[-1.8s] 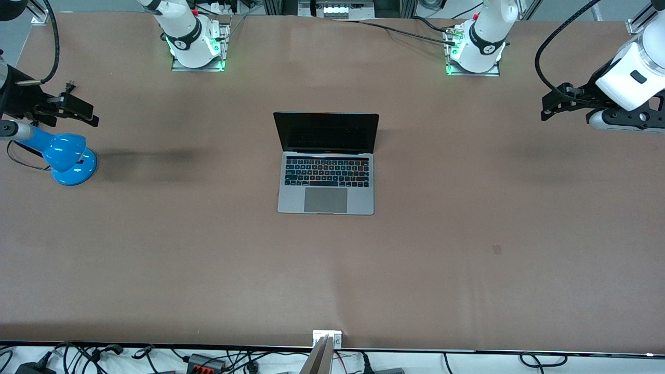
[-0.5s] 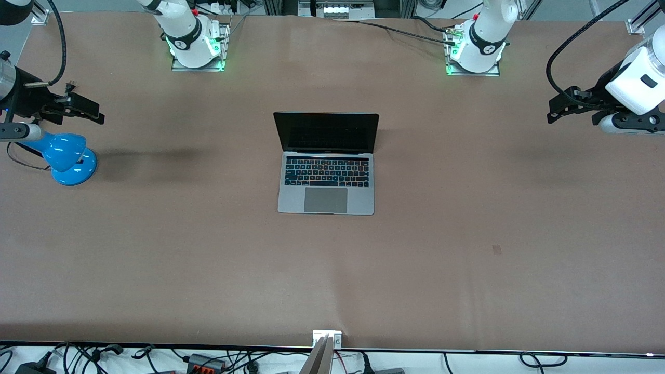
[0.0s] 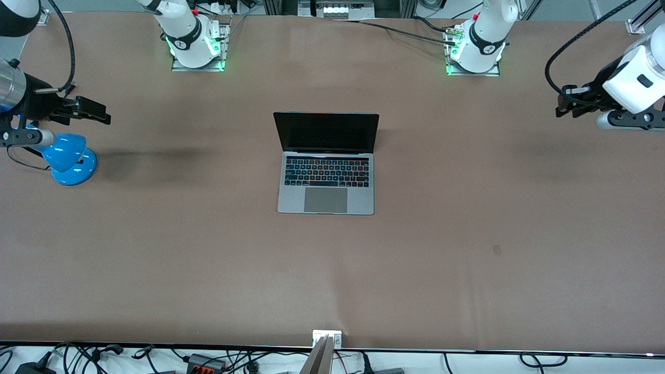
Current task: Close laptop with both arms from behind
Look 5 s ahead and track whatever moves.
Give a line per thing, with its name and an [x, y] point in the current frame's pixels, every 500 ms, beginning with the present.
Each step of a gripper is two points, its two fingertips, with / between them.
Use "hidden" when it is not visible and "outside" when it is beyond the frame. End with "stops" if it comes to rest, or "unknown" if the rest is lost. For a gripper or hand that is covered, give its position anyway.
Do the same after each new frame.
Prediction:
robot's left gripper: [557, 114]/[573, 114] [566, 114]/[567, 114] [564, 116]/[565, 116] [556, 110]/[557, 110] [507, 114]/[507, 114] [450, 126]/[450, 126] [408, 120]/[408, 120] [386, 116]/[386, 116] [378, 117]/[378, 117] [371, 118]/[371, 118] [370, 125]/[370, 125]
robot's right gripper: [71, 121]/[108, 121] [97, 120]/[113, 120] [111, 110]/[111, 110] [123, 101]/[123, 101] [169, 91]/[169, 91] [217, 83]/[217, 82] [252, 81]/[253, 81] [262, 82]/[263, 82] [273, 87]/[273, 87] [275, 91]/[276, 91] [286, 104]/[286, 104]

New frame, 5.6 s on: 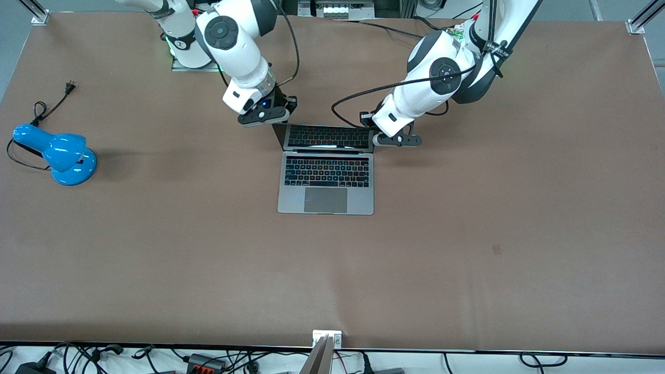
silver laptop: [326, 168] [326, 173] [326, 180] stops
robot's left gripper: [367, 128]/[368, 128] [367, 130]/[368, 131] [367, 142]/[367, 142] [367, 157]/[367, 157] [365, 169]/[365, 169] [362, 175]/[363, 175] [359, 179]/[359, 179] [359, 181]/[359, 181] [360, 182]/[360, 182] [400, 180]/[401, 180] [465, 154]/[466, 154]
robot's right gripper: [284, 122]/[285, 122] [286, 133]/[286, 133] [288, 145]/[288, 145] [289, 164]/[290, 164] [291, 178]/[291, 178] [292, 186]/[292, 186] [293, 192]/[293, 192] [294, 193]/[294, 193] [294, 193]/[295, 193] [283, 181]/[283, 181] [236, 152]/[242, 152]

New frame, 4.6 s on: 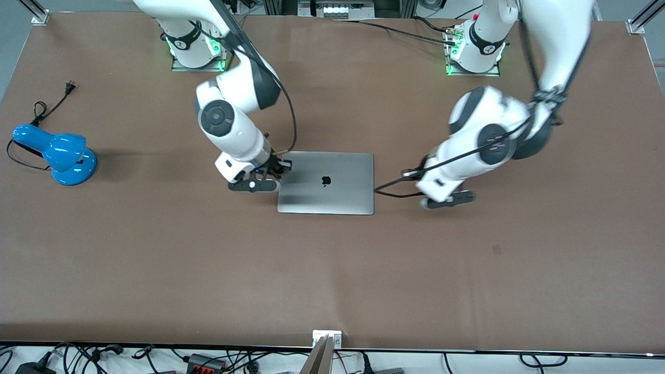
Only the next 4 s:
robot's left gripper: [413, 178]/[413, 177] [475, 146]/[475, 146] [504, 117]/[505, 117] [507, 119]/[514, 117] [514, 133]/[546, 127] [535, 125]/[573, 122] [531, 124]/[573, 123] [538, 125]/[579, 123] [539, 125]/[580, 123]
robot's right gripper: [278, 176]/[278, 176] [222, 147]/[232, 147] [131, 129]/[171, 126] [78, 118]/[122, 115] [53, 118]/[98, 117] [58, 130]/[99, 130] stops

